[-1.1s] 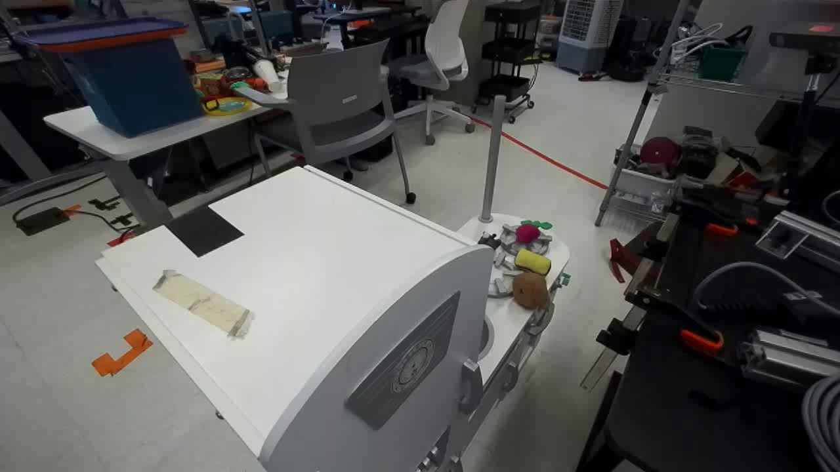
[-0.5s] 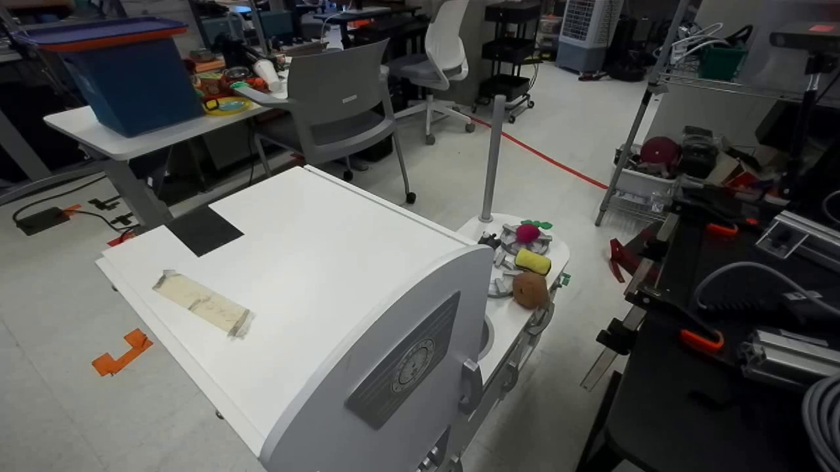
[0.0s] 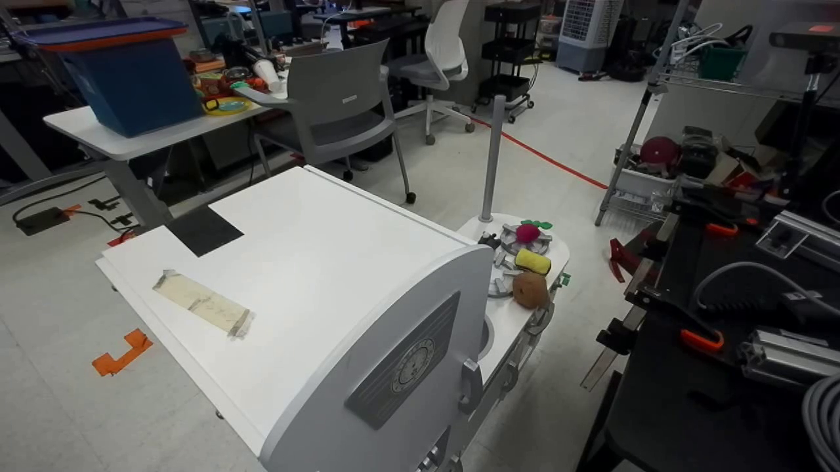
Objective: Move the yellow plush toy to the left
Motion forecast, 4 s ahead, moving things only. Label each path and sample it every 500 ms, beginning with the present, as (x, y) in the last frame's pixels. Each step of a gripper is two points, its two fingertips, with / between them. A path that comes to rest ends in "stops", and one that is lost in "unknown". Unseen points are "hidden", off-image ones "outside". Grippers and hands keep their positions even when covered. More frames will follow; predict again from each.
yellow plush toy: (533, 261) (533, 261) (533, 261) (533, 261) (533, 261) (531, 260) (520, 257) (510, 255) (500, 261)
gripper: outside/(665, 8) (594, 115)/(574, 132) (565, 184)/(541, 201) (555, 220)/(529, 236) (549, 241)/(523, 258) (533, 254)/(512, 267) (520, 261)/(513, 266) (504, 253)/(500, 255) (493, 252)/(482, 258)

